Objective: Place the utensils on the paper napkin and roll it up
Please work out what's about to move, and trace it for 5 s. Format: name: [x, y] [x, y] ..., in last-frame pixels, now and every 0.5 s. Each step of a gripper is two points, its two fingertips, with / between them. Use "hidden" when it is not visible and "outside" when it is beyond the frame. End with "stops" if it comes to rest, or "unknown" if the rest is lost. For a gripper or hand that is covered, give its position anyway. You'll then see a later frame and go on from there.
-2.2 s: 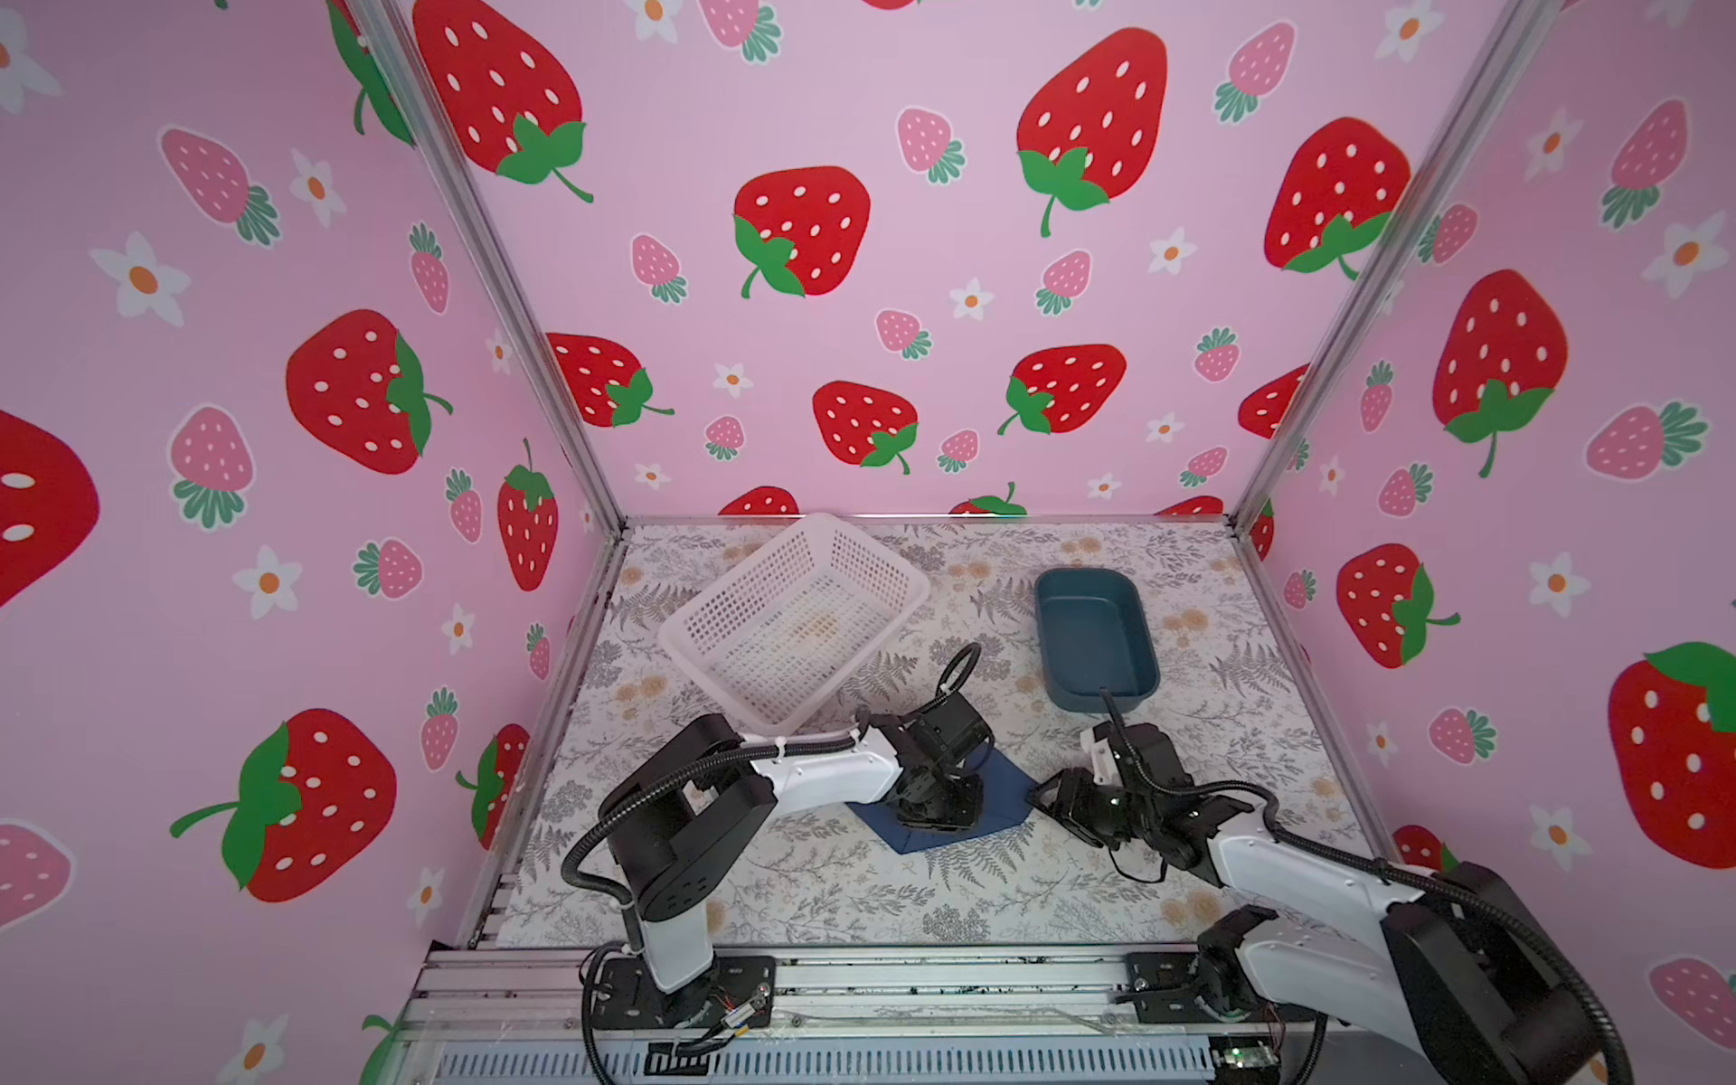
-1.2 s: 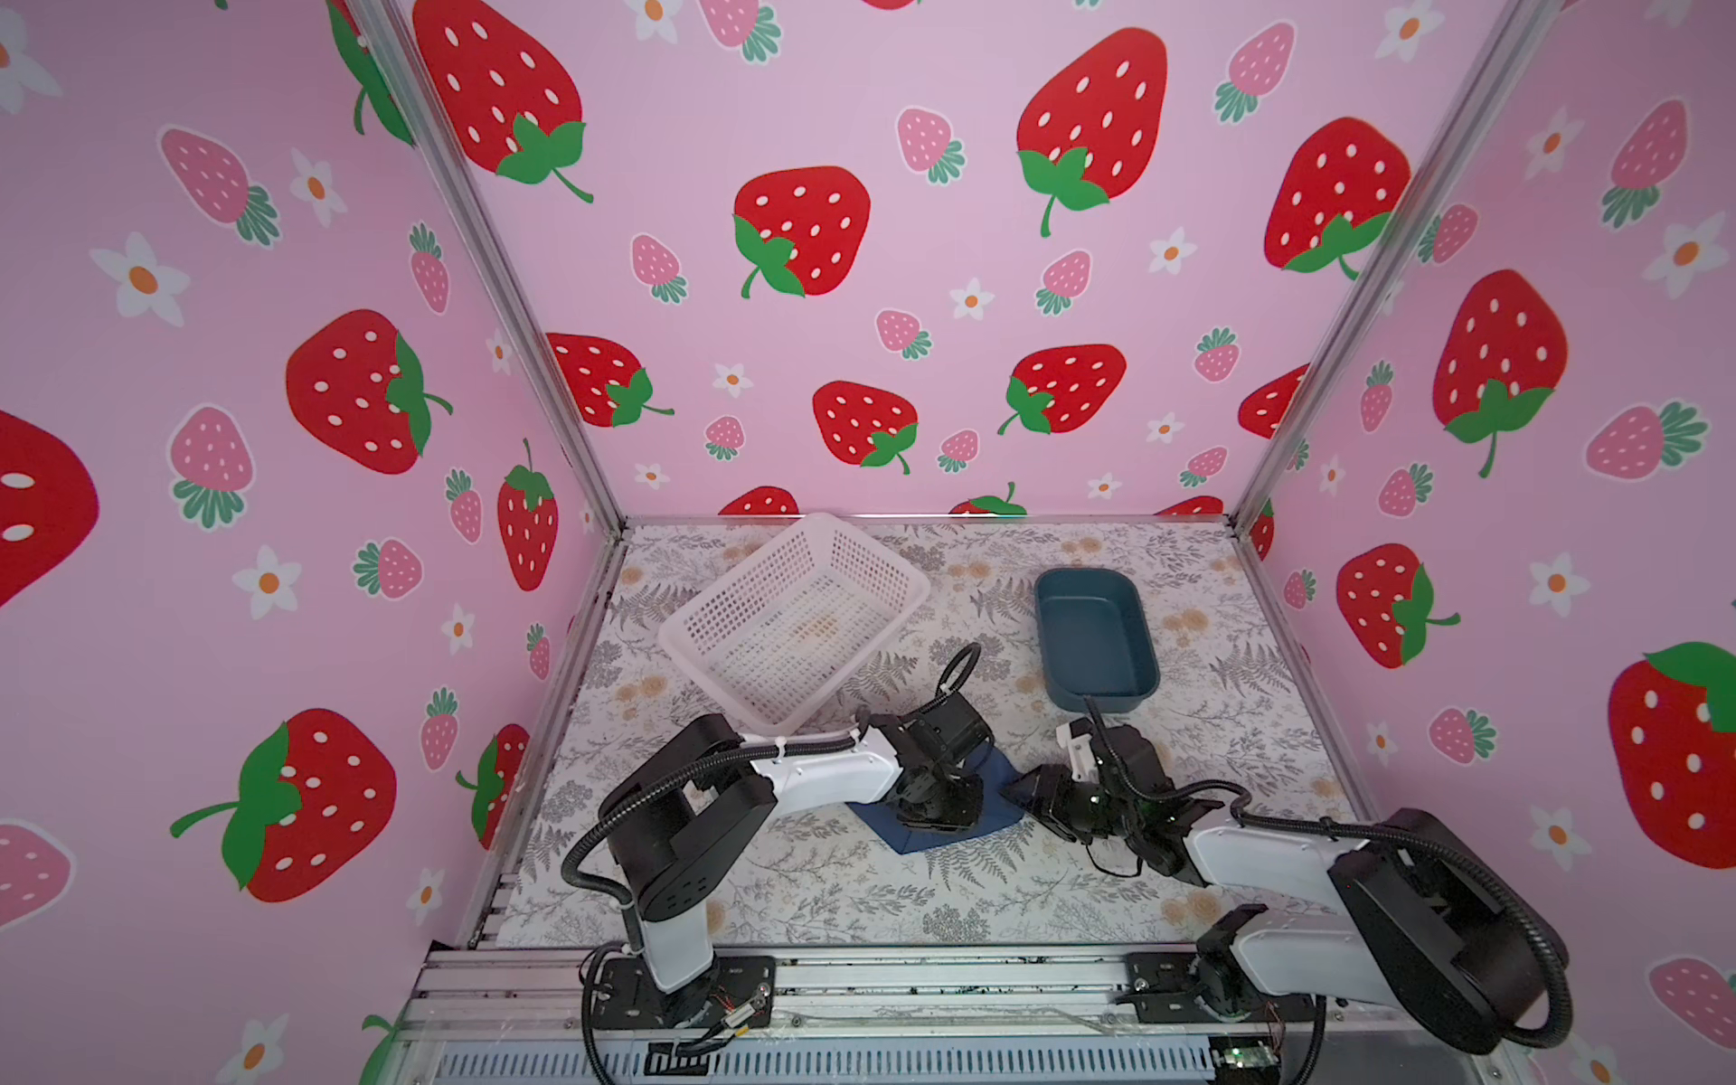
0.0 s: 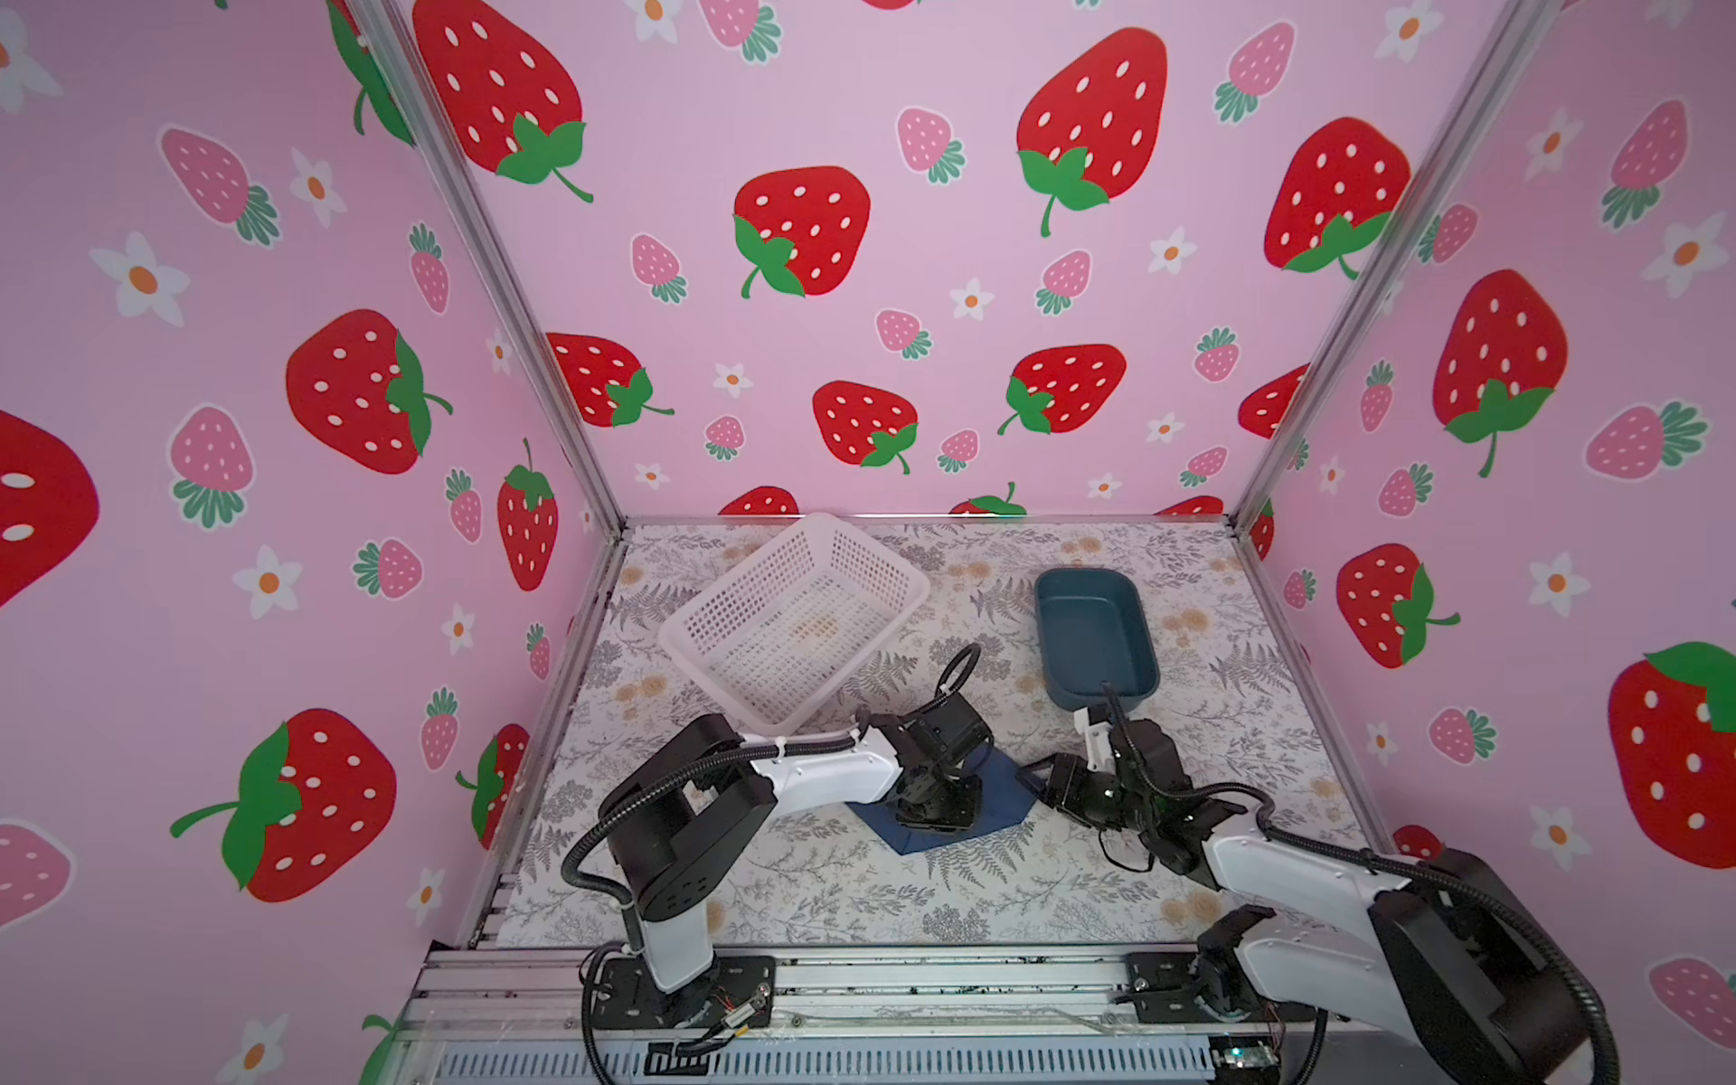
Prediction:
right gripper: [1020, 770]/[1025, 784] [1023, 765]/[1031, 781] [1004, 784]/[1012, 797] [1004, 800]/[1012, 814] [999, 764]/[1007, 778] [1001, 776]/[1009, 787] [998, 788]/[1006, 799] [998, 794]/[1006, 803] [998, 799]/[1006, 807] stops

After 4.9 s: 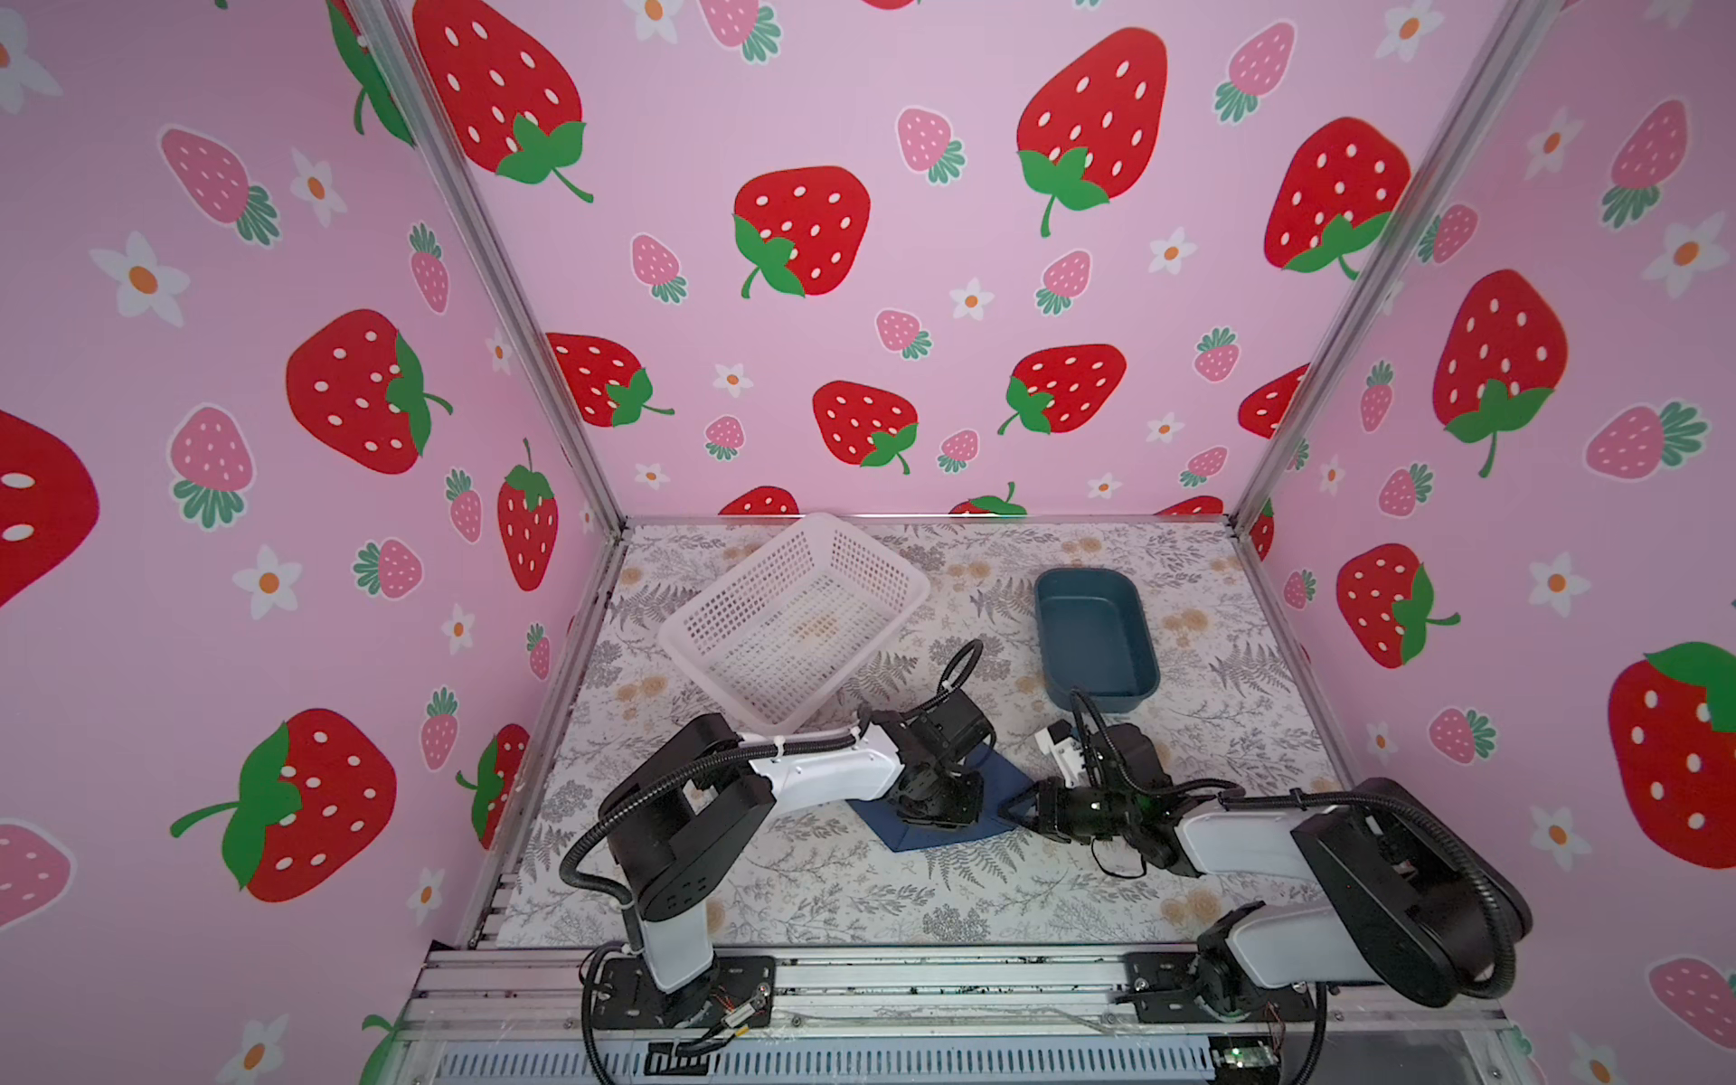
left gripper: [928, 819]/[949, 819] [928, 819]/[949, 819] [928, 819]/[949, 819] [928, 819]/[949, 819] [928, 819]/[949, 819] [925, 817]/[947, 817] [921, 820]/[941, 817] [915, 826]/[932, 819] [918, 816]/[933, 806] [920, 785]/[933, 768] [917, 784]/[930, 765]
right gripper: [998, 808]/[1006, 816] [998, 812]/[1004, 821] [996, 814]/[1002, 822] [989, 807]/[996, 815] [983, 801]/[991, 811] [971, 800]/[977, 811] [964, 798]/[970, 809] [959, 795]/[964, 806] [951, 797]/[956, 808] stops

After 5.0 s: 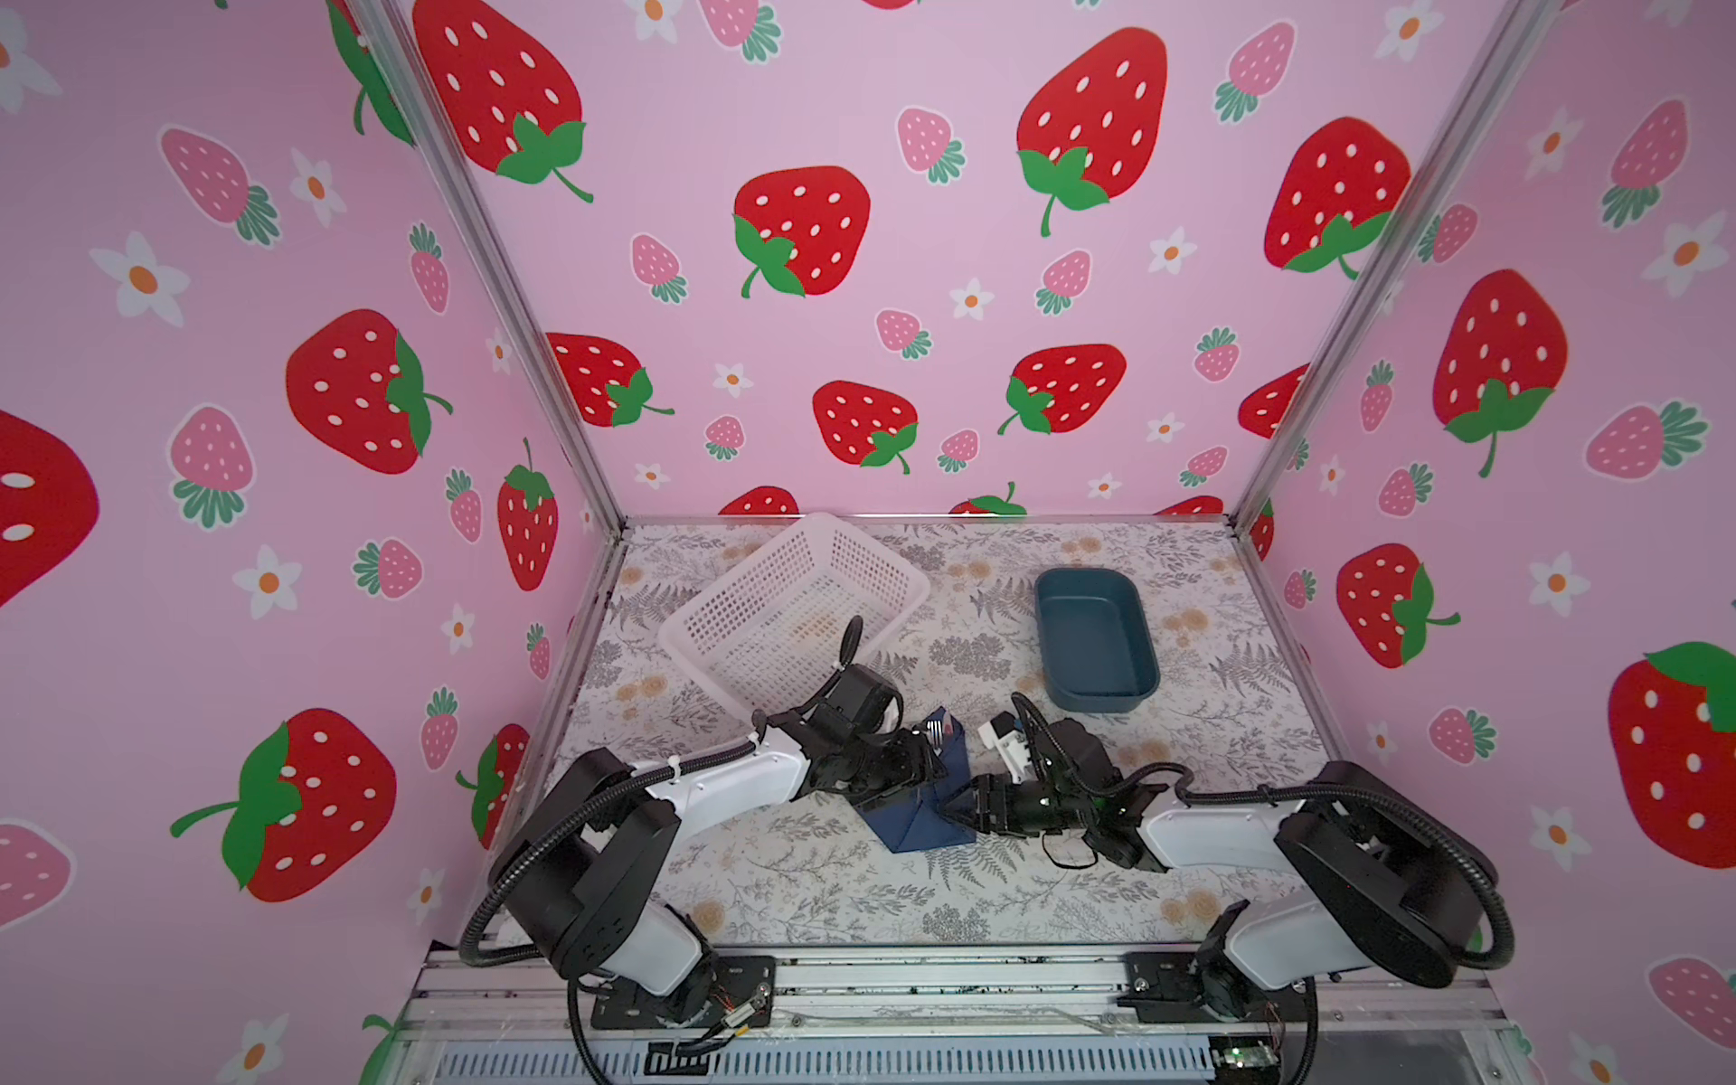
left gripper: [917, 784]/[930, 765] [917, 784]/[930, 770] [917, 787]/[928, 776] [914, 787]/[925, 776] [911, 792]/[924, 781] [909, 797]/[922, 786] [904, 800]/[917, 789] [893, 805]/[907, 797] [882, 813]/[896, 805] stops
right gripper: [944, 800]/[949, 811] [944, 800]/[949, 811] [958, 792]/[963, 803] [960, 806]/[965, 817] [956, 808]/[962, 819] [952, 811]/[958, 822] [952, 811]/[958, 822] [962, 798]/[968, 812] [953, 767]/[958, 781] stops

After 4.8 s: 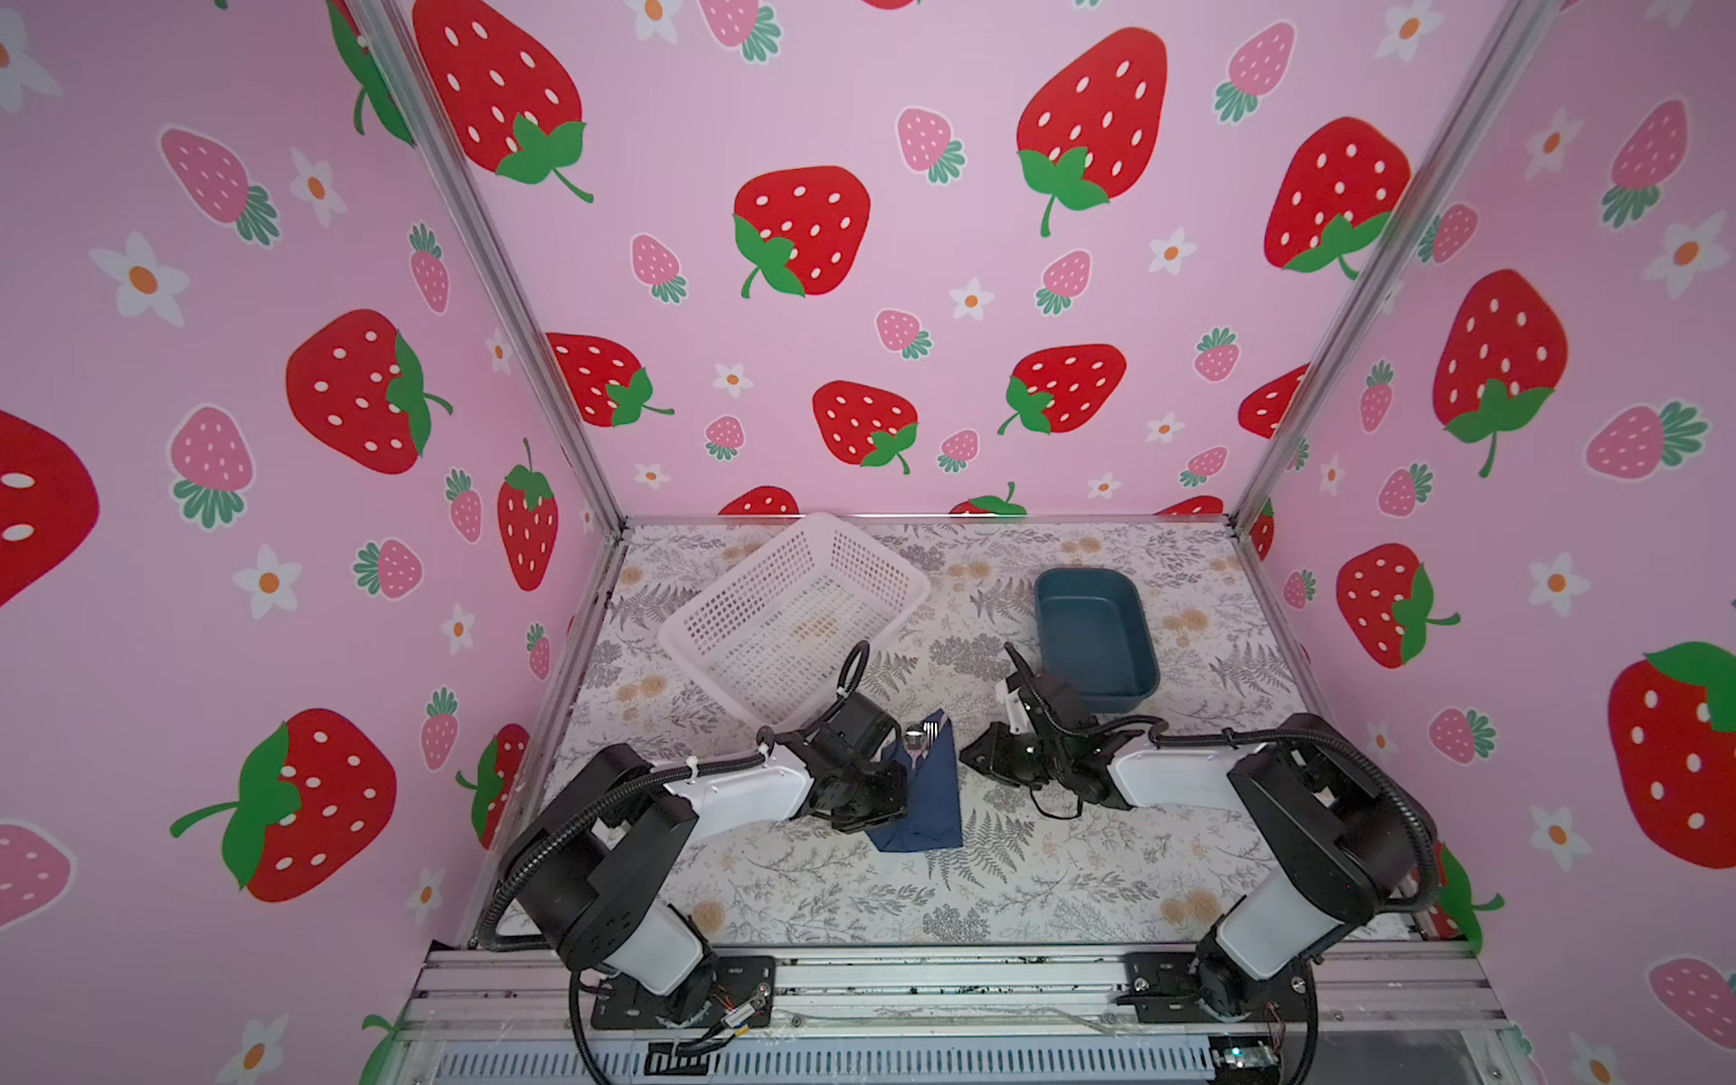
right gripper: [960, 751]/[966, 762] [960, 787]/[966, 797] [936, 833]/[944, 844] [940, 829]/[946, 840] [940, 834]/[947, 845] [947, 828]/[953, 839] [955, 809]/[961, 820] [951, 755]/[958, 767] [948, 726]/[956, 739] [941, 765]/[947, 776] [926, 802]/[933, 813]

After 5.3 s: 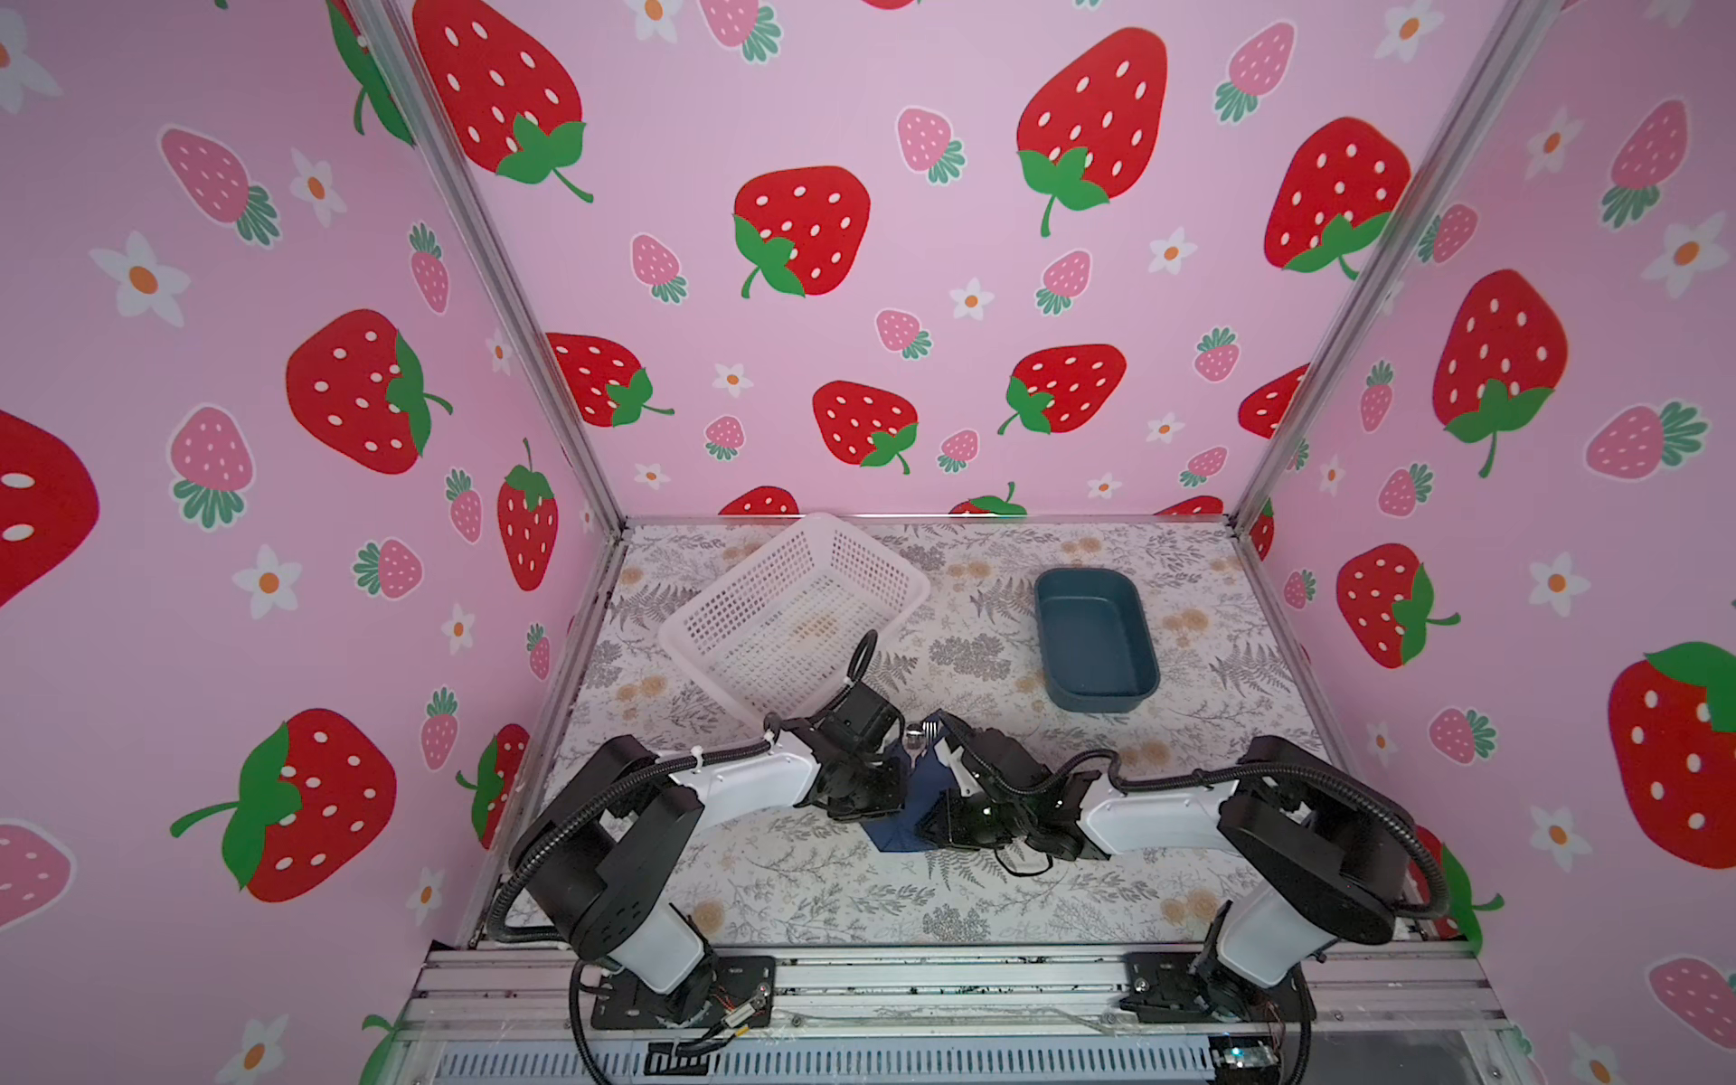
left gripper: [890, 814]/[903, 806] [892, 803]/[906, 792] [854, 814]/[865, 800] [854, 810]/[865, 797] [854, 806]/[865, 794] [858, 800]/[868, 789] [877, 787]/[884, 777] [898, 776]/[904, 768] [915, 772]/[920, 764] [923, 770]/[929, 762] [937, 763]/[942, 755]

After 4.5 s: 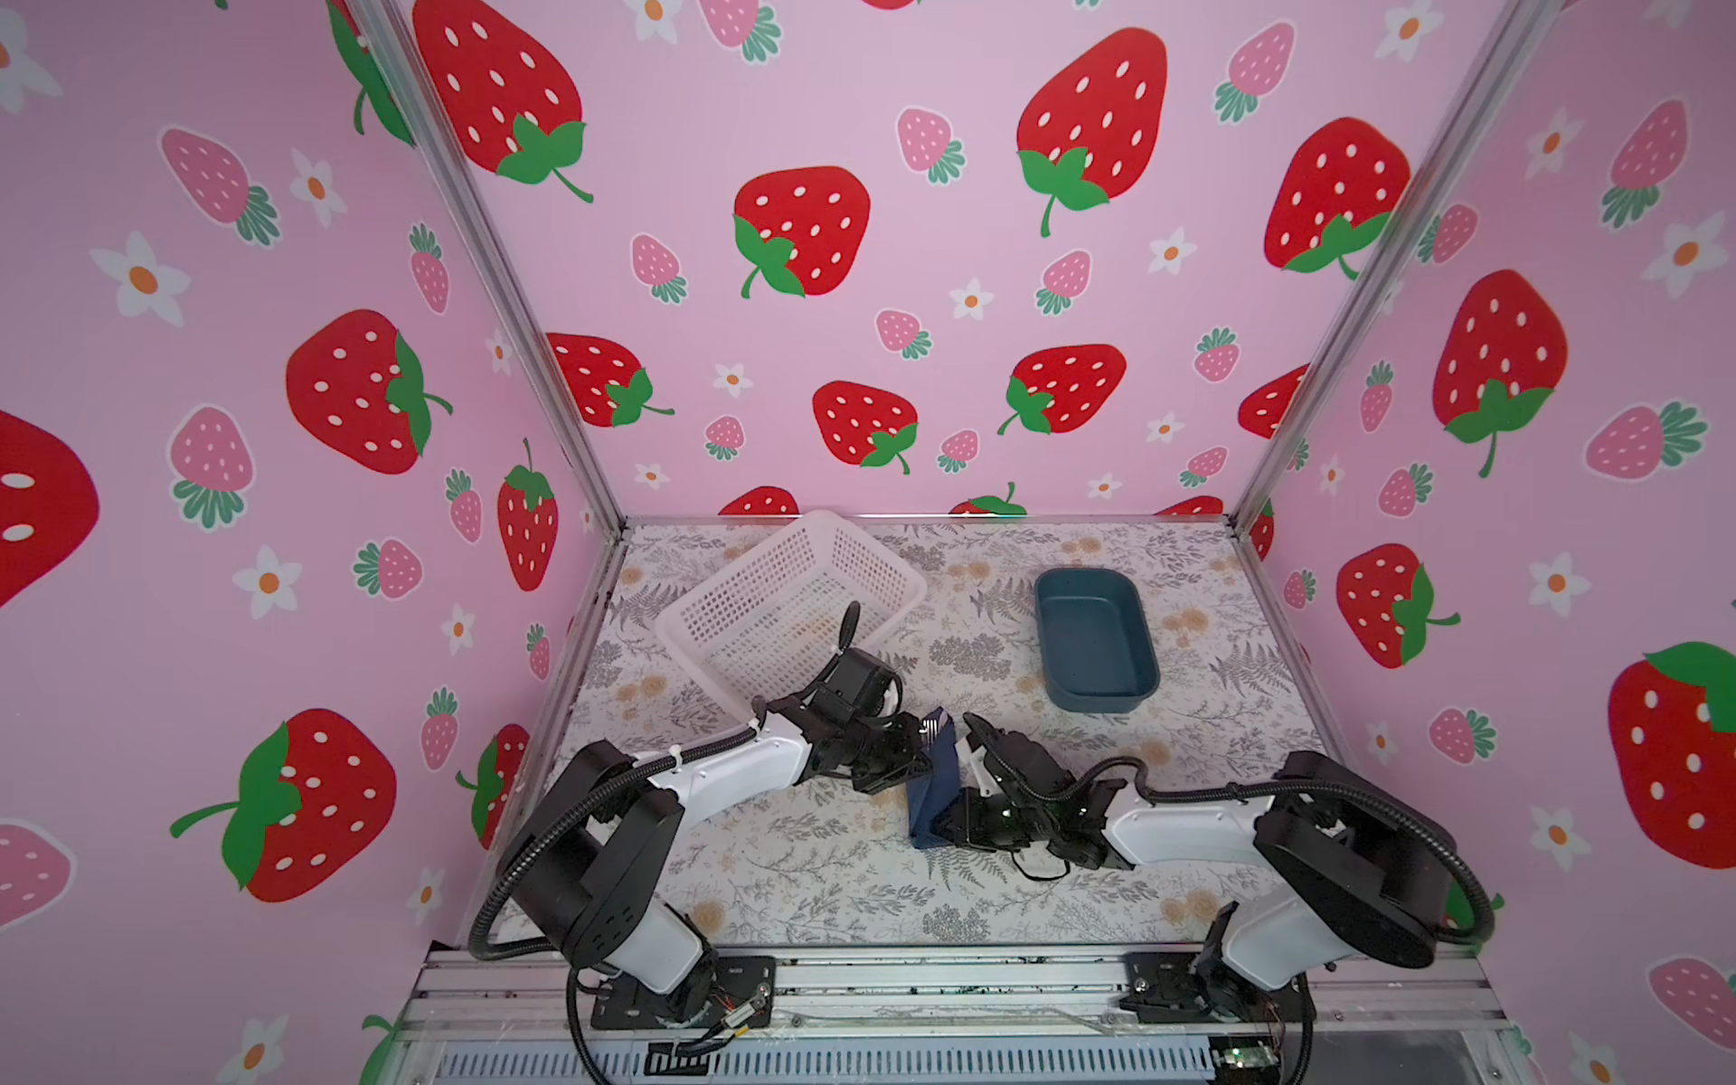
left gripper: [922, 770]/[928, 762] [936, 764]/[941, 755] [945, 761]/[951, 753] stops

